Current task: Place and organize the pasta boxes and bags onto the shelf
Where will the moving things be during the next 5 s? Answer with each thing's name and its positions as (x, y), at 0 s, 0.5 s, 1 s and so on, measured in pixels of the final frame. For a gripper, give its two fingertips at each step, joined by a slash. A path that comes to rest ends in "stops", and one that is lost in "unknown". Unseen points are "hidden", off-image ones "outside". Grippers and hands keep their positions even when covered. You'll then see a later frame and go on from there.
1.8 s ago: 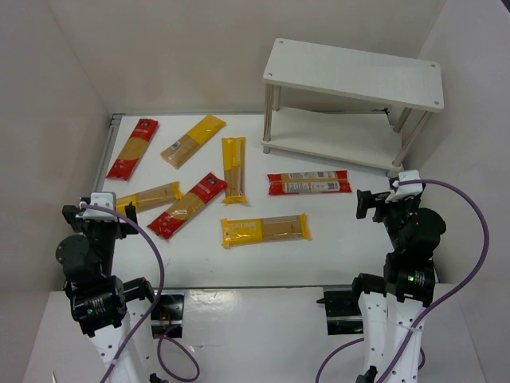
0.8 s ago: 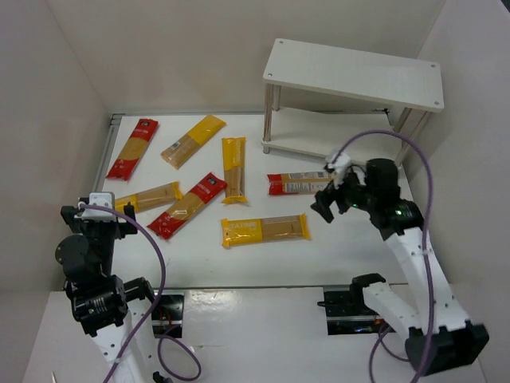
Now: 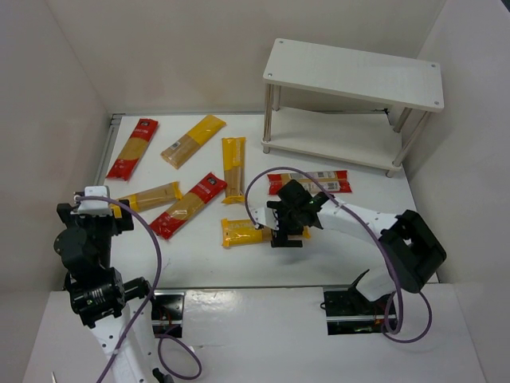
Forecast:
yellow spaghetti bag: (265, 230) (265, 230) (261, 222) (267, 225) (277, 220) (284, 211) (302, 193) (314, 200) (316, 207) stops
robot's right gripper: (286, 243)/(283, 217) (276, 239)/(272, 214) (266, 223)/(264, 216) (274, 234)/(274, 224) (280, 225)/(284, 216) (288, 209)/(295, 201) (302, 196)/(311, 188) (332, 158)/(332, 158) (310, 187)/(333, 172) (308, 215)/(328, 199) (310, 224)/(329, 208)

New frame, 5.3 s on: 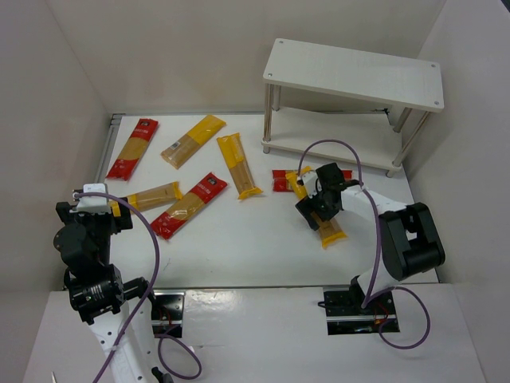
yellow spaghetti bag: (316, 207) (316, 201) (316, 195) (318, 199) (319, 207) (319, 207) (319, 206) (315, 209) (320, 200) (336, 180) (351, 164)
robot's right gripper: (311, 226)/(329, 211) (314, 220)/(323, 212) (317, 198)/(328, 189) (318, 202)/(328, 194) (321, 216)/(329, 208) (322, 214)/(330, 206) (314, 217)/(329, 201) (311, 209)/(315, 205) (309, 202)/(317, 195) (334, 177)/(344, 173) (348, 169)/(358, 165)

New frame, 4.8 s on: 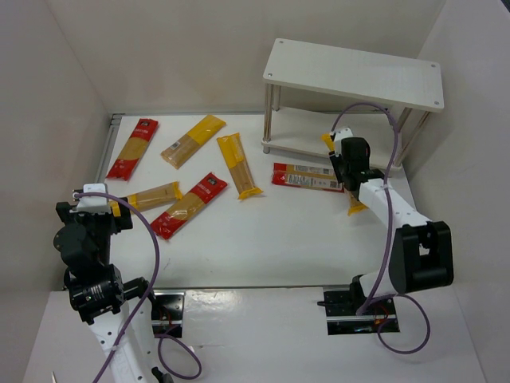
yellow spaghetti bag: (346, 172) (357, 151) (355, 140) (353, 141) (357, 136) (373, 134) (382, 134) (385, 134) (386, 135) (388, 136) (385, 140)
robot's right gripper: (343, 171)/(354, 167) (357, 148)/(367, 144) (352, 142)/(359, 136) (352, 145)/(357, 139) (357, 137)/(361, 131) (374, 137)/(379, 131) (388, 137)/(394, 131) (386, 134)/(392, 129) (384, 137)/(393, 129) (383, 135)/(396, 124) (360, 140)/(375, 128)

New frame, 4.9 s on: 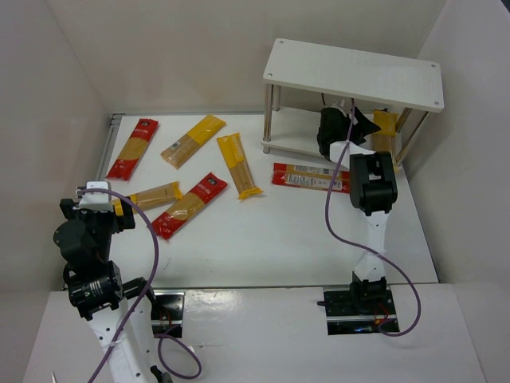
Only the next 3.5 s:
robot's right gripper: (366, 139)/(380, 127) (328, 165)/(342, 150) (327, 182)/(352, 171) (350, 182)/(380, 178) stops

